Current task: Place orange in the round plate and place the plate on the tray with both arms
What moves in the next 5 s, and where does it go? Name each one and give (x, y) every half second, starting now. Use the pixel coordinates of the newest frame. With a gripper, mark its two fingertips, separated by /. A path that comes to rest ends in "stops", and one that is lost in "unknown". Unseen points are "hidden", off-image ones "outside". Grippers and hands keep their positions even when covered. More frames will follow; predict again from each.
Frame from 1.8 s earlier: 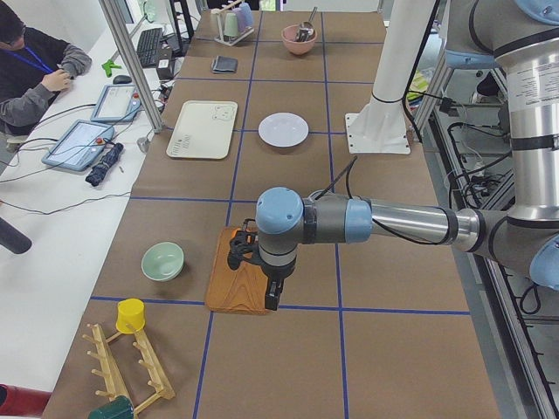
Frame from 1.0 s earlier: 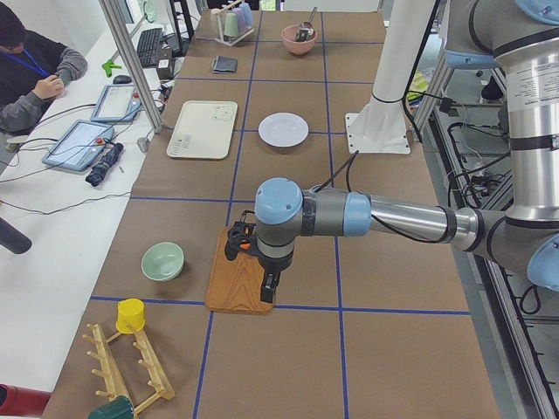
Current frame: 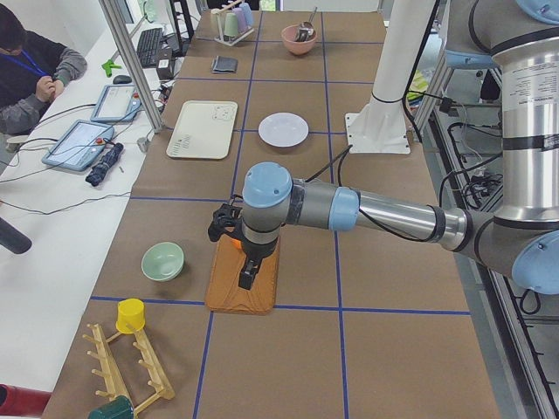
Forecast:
orange: (243, 238) (243, 238) (243, 238) (243, 238) (243, 238) (243, 238) (243, 238) (243, 236) (244, 215) (249, 191) (265, 154)
robot's left gripper: (247, 285)/(260, 256) (215, 278)/(234, 250) (217, 259)/(236, 233) (222, 248)/(235, 222) (233, 240)/(242, 216) (242, 239)/(250, 218) (242, 244)/(250, 223) (236, 246)/(244, 226) (236, 239)/(243, 223) (238, 198)/(243, 182) (260, 151)/(261, 139)
robot's right gripper: outside outside outside (259, 2)/outside (258, 19)/(260, 13) (262, 33)/(265, 27) (263, 35)/(266, 29) (263, 36)/(266, 29) (263, 36)/(266, 29) stops

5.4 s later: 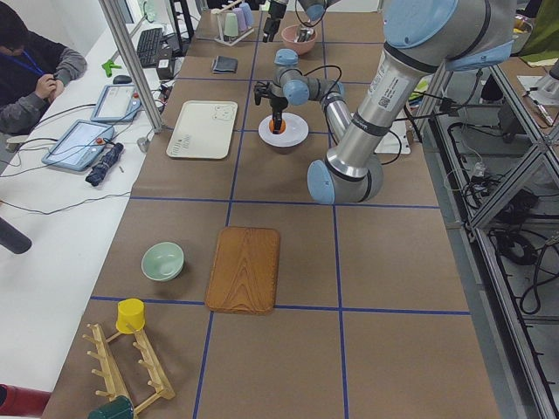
robot's left gripper: (275, 135)/(274, 124) (283, 136)/(282, 125) (284, 138)/(283, 128) (268, 126)/(270, 112) (232, 157)/(242, 143) (198, 228)/(213, 209) (189, 306)/(203, 275) (196, 321)/(209, 288) stops
robot's right gripper: (262, 40)/(267, 39) (264, 51)/(271, 54) (270, 59)/(276, 63) (276, 68)/(282, 72) (286, 81)/(293, 85) (287, 93)/(296, 98) (293, 105)/(302, 108) (295, 113)/(303, 116) (295, 117)/(300, 119) stops

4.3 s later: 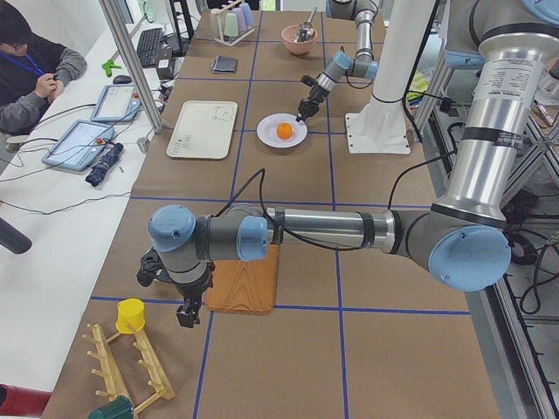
orange: (284, 131) (282, 131) (281, 130) (276, 128) (264, 120) (245, 117) (221, 117) (200, 117) (192, 120) (186, 122) (187, 123)
white round plate: (281, 130) (280, 130) (278, 130) (275, 127) (268, 116) (252, 112) (228, 113) (207, 115) (199, 118) (192, 122) (193, 123)
robot's right gripper: (295, 119)/(298, 120) (293, 119)/(297, 120) (291, 119)/(294, 120) (285, 115)/(287, 116) (278, 99)/(278, 99) (270, 85)/(270, 85) (248, 94)/(249, 94) (219, 102)/(219, 103) (208, 107)/(209, 107) (211, 106)/(214, 109) (219, 98)/(232, 105)

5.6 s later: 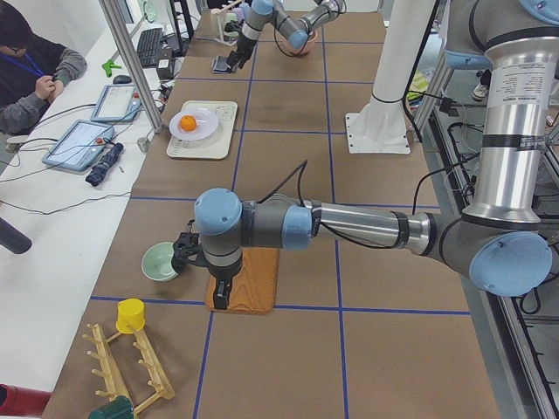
robot's left gripper: (224, 304)/(231, 271) (235, 301)/(242, 268) (235, 301)/(243, 269) (235, 301)/(243, 269) (238, 304)/(245, 271) (241, 306)/(248, 273) stops
robot's right gripper: (226, 69)/(236, 65) (234, 30)/(237, 23) outside outside outside outside outside stops

